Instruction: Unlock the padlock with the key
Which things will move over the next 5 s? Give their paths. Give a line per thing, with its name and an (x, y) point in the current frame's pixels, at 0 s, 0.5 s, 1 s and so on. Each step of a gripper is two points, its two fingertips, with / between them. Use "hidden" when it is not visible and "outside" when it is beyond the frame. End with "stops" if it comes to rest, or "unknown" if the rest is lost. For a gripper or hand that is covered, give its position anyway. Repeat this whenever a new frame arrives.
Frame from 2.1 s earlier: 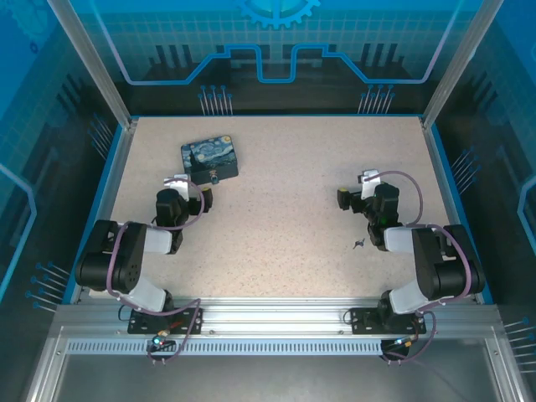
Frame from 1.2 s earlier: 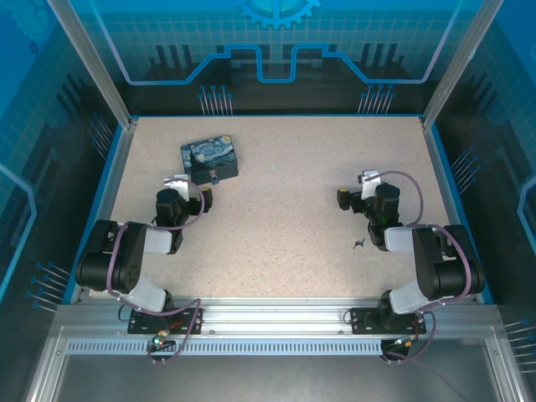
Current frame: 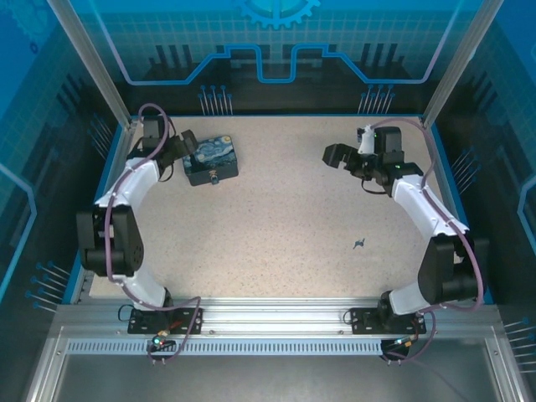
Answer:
blue Starry Night tin box: (209, 160) (209, 160) (238, 165) (273, 171) (293, 176) (287, 178) (279, 182) (280, 188) (281, 195) stops
robot's left gripper: (162, 152)/(188, 141) (170, 158)/(191, 143) (219, 156)/(241, 145) (254, 178)/(276, 168) (252, 168)/(271, 154) (256, 168)/(273, 152) (251, 183)/(266, 165) (252, 191)/(267, 172) (253, 202)/(267, 183) (232, 185)/(248, 167) (245, 193)/(266, 179)
robot's right gripper: (325, 156)/(346, 164) (313, 158)/(333, 168) (313, 162)/(333, 173) (315, 167)/(335, 178) (309, 152)/(329, 165) (292, 156)/(313, 167) (283, 176)/(304, 189) (284, 183)/(306, 196) (286, 189)/(308, 201) (308, 183)/(331, 196) (340, 224)/(359, 236)

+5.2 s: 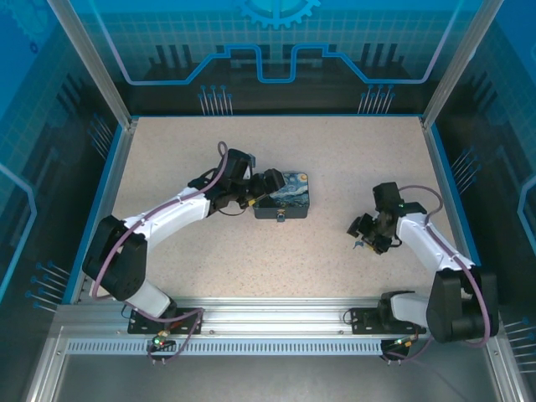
small metal keys on a ring: (359, 244) (359, 244) (359, 244) (353, 241) (347, 238) (334, 226) (317, 209) (301, 191) (296, 188) (298, 188) (303, 184)
robot's left gripper: (259, 196)/(281, 184) (267, 197)/(290, 187) (270, 198)/(292, 188) (271, 197)/(293, 187) (271, 197)/(293, 187) (278, 199)/(296, 186) (289, 190)/(295, 182) (291, 189)/(293, 184) (294, 190)/(296, 187) (297, 187)/(297, 187) (300, 190)/(300, 190)
robot's right gripper: (353, 235)/(367, 245) (357, 242)/(365, 248) (356, 242)/(363, 248) (358, 240)/(358, 240) (354, 237)/(354, 237) (327, 211)/(327, 211) (304, 189)/(304, 189) (300, 187)/(300, 187) (300, 186)/(300, 186) (301, 185)/(301, 186) (323, 165)/(337, 184)

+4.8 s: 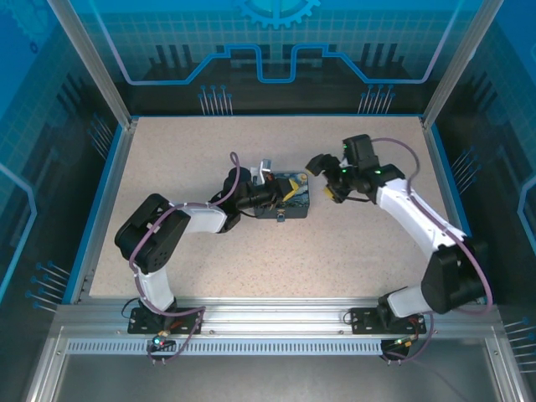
small metal keys on a ring: (298, 188) (310, 178) (311, 183) (311, 183) (311, 183) (311, 183) (314, 183) (316, 182) (316, 182) (315, 182) (308, 179)
robot's left gripper: (297, 188)/(297, 188) (305, 180)/(305, 180) (305, 185)/(305, 185) (305, 186)/(305, 186) (306, 184)/(306, 184) (309, 184)/(309, 183) (311, 183)/(311, 182) (311, 182)/(312, 182) (312, 182)/(312, 182) (301, 177)/(306, 167) (290, 178)/(298, 163)
robot's right gripper: (309, 171)/(323, 189) (323, 164)/(336, 175) (311, 167)/(317, 172) (308, 177)/(312, 181) (310, 183)/(312, 185) (312, 181)/(314, 183) (315, 180)/(316, 181) (318, 178)/(319, 180) (318, 178)/(318, 178) (318, 180)/(318, 180) (312, 178)/(312, 178)

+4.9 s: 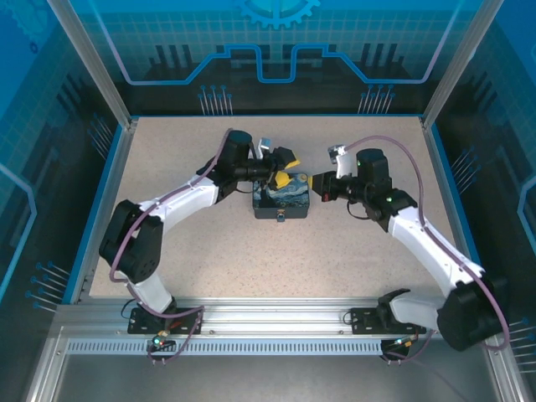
small metal keys on a ring: (307, 180) (311, 175) (305, 172) (298, 172) (299, 172) (304, 174) (298, 168) (291, 170) (287, 167) (284, 167) (283, 168)
robot's left gripper: (292, 177)/(299, 163) (293, 174)/(301, 158) (299, 180)/(305, 168) (303, 177)/(307, 169) (306, 172)/(307, 171) (305, 171)/(305, 171) (299, 161)/(299, 161) (292, 163)/(292, 163) (282, 155)/(283, 155) (280, 157)/(280, 157) (278, 160)/(278, 160)
robot's right gripper: (310, 179)/(311, 179) (313, 174)/(313, 174) (310, 170)/(310, 170) (306, 173)/(306, 172) (306, 173)/(306, 173) (336, 166)/(362, 163) (330, 167)/(347, 178) (322, 160)/(329, 175) (300, 159)/(304, 171) (292, 159)/(294, 168) (283, 163)/(284, 169)

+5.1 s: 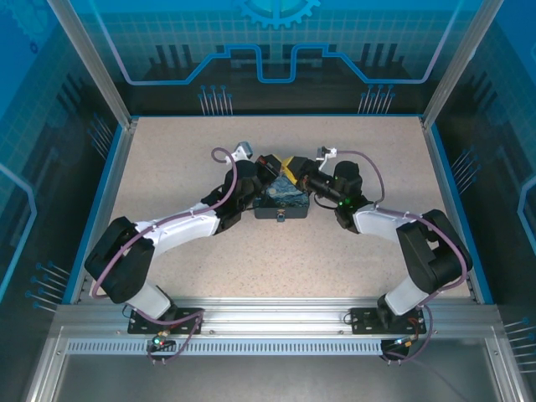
robot's left gripper: (277, 159)/(277, 159) (277, 159)/(278, 159) (278, 159)/(278, 159) (278, 159)/(278, 159) (278, 159)/(278, 159) (279, 158)/(279, 158) (276, 161)/(280, 155) (265, 149)/(274, 139) (281, 159)/(287, 154) (286, 161)/(290, 159) (288, 162)/(288, 162)
robot's right gripper: (283, 162)/(284, 167) (283, 161)/(284, 164) (283, 161)/(283, 161) (282, 162)/(283, 165) (283, 164)/(284, 167) (284, 167)/(284, 169) (283, 167)/(283, 167) (293, 169)/(293, 169) (290, 169)/(290, 169) (290, 169)/(290, 169) (291, 164)/(294, 172)

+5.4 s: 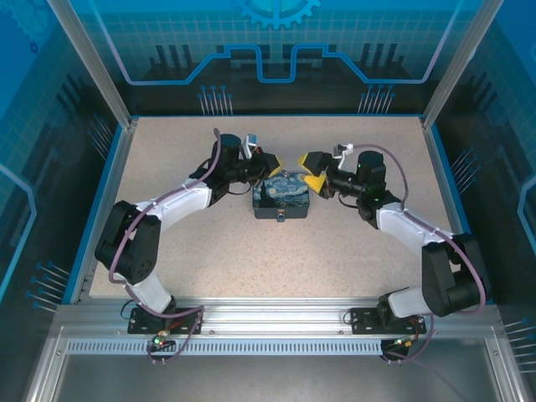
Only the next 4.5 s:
small metal keys on a ring: (285, 171) (283, 162) stops
robot's left gripper: (282, 165)/(282, 164) (279, 155)/(279, 154) stops
robot's right gripper: (299, 161)/(305, 178) (318, 159)/(334, 174) (304, 156)/(310, 169) (285, 153)/(287, 159) (282, 152)/(284, 157) (282, 157)/(283, 160) stops

